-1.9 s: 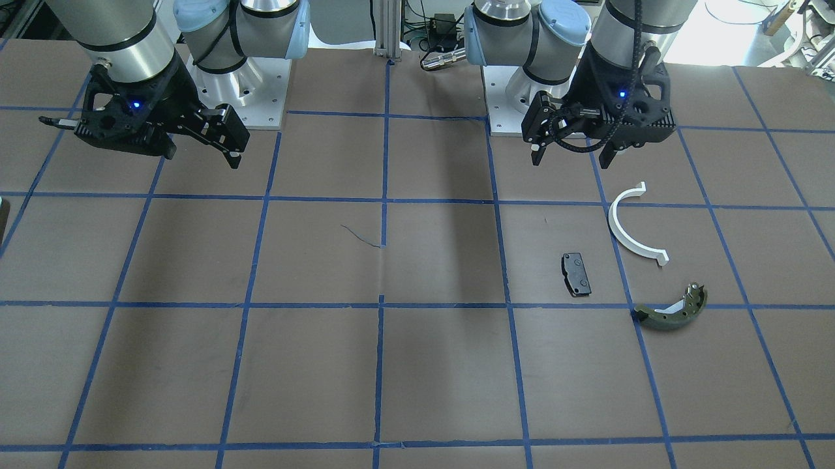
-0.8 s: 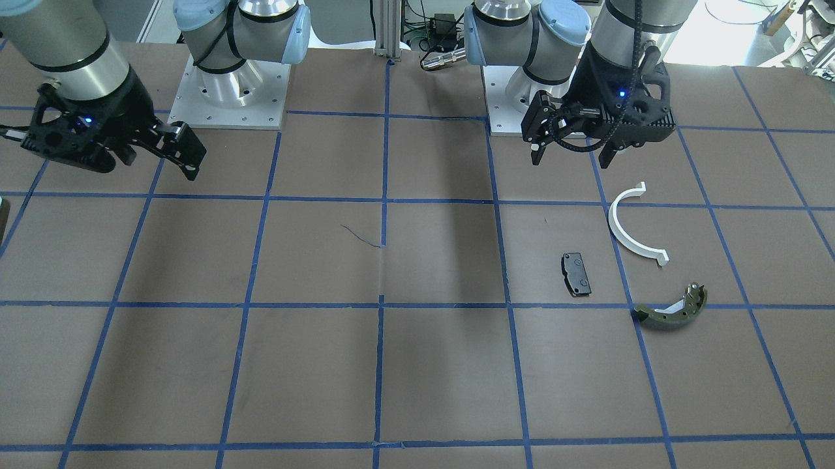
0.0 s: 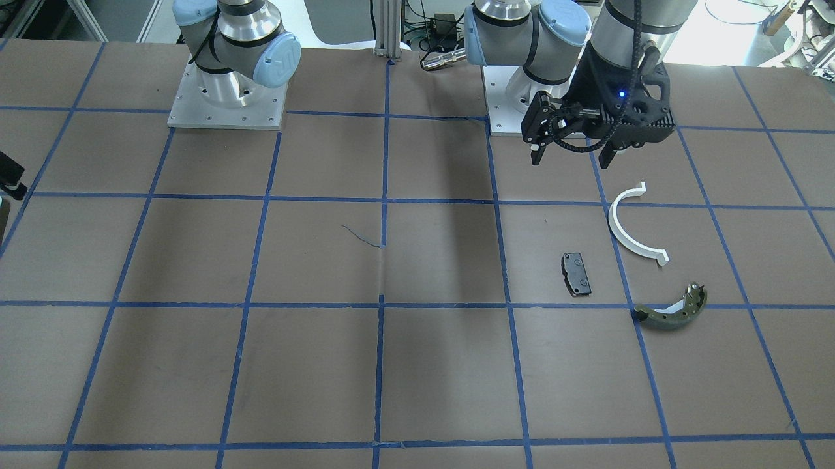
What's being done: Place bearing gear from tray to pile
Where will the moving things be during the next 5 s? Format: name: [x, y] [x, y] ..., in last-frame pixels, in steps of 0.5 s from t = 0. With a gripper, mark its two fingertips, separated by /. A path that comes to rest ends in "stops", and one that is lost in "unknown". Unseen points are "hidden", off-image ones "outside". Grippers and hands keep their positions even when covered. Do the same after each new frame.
robot's right gripper: [19, 195]/outside outside outside outside outside outside outside outside outside [10, 295]/outside [147, 319]/[132, 321]

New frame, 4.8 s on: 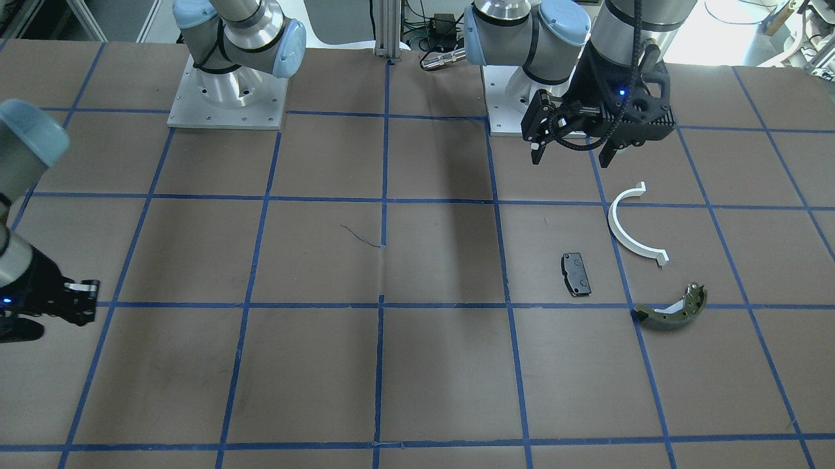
robot's left gripper: [598, 165]/[536, 162] [598, 165]/[537, 162] [599, 165]/[537, 162] [597, 166]/[535, 163] [593, 169]/[532, 165] [566, 189]/[509, 188] [514, 233]/[460, 231] [467, 273]/[417, 272] [432, 296]/[385, 295] [419, 299]/[374, 299] [413, 298]/[378, 298]
robot's right gripper: [90, 315]/[75, 316] [236, 315]/[222, 316] [348, 290]/[335, 292] [388, 284]/[376, 286] [401, 286]/[377, 289] [371, 292]/[321, 299] [249, 301]/[194, 302] [83, 285]/[27, 281] outside outside outside

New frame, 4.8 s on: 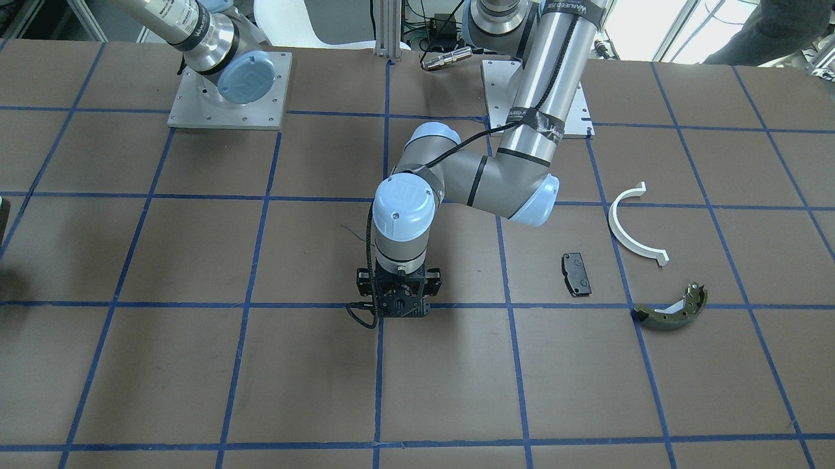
robot's left gripper: [417, 299]/[377, 299] [410, 297]/[376, 296] [408, 298]/[377, 298] [398, 301]/[387, 300] [441, 303]/[429, 303] [557, 294]/[544, 293] [622, 276]/[610, 274] [618, 270]/[608, 268] [614, 268]/[603, 266] [636, 271]/[593, 263] [643, 271]/[596, 264]
robot's right gripper: outside outside outside outside outside outside outside [41, 275]/[27, 274] [168, 288]/[154, 285] [296, 302]/[283, 298] [383, 295]/[372, 292]

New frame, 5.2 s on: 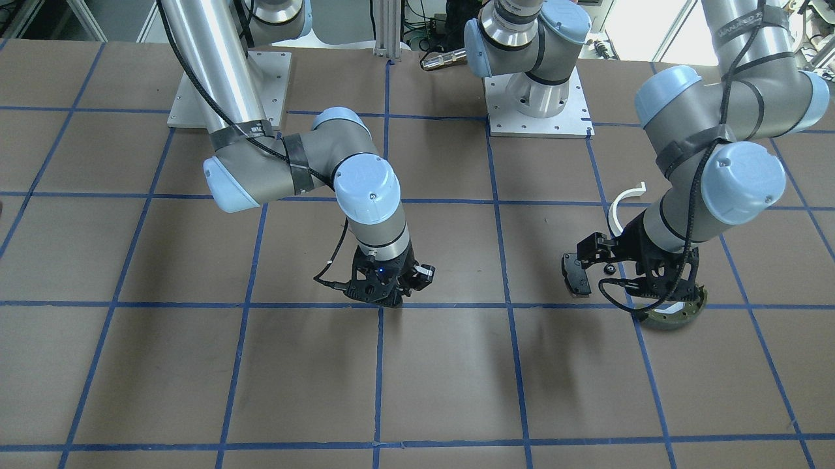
robot's left gripper: [633, 270]/[584, 264] [609, 268]/[557, 264] [610, 238]/[552, 232] [567, 207]/[507, 203] [495, 251]/[440, 252] [449, 281]/[401, 283] [437, 284]/[392, 286] [434, 287]/[393, 289] [419, 293]/[408, 293] [436, 297]/[424, 298] [532, 280]/[519, 280]
robot's right gripper: [407, 290]/[396, 288] [413, 289]/[400, 287] [393, 293]/[346, 285] [298, 277]/[244, 273] [218, 238]/[161, 232] [214, 195]/[153, 189] [232, 185]/[169, 181] [231, 185]/[169, 180] [231, 187]/[169, 182] [226, 187]/[163, 182] [224, 187]/[160, 183]

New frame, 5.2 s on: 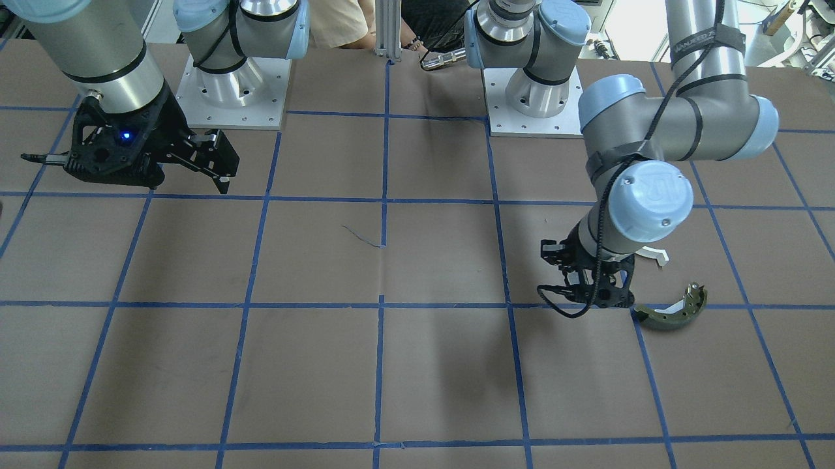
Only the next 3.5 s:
robot's left gripper: [573, 268]/[561, 266] [619, 258]/[607, 257] [622, 249]/[611, 248] [625, 246]/[614, 246] [612, 244]/[602, 243] [607, 242]/[590, 241] [627, 244]/[583, 240] [611, 224]/[556, 218]

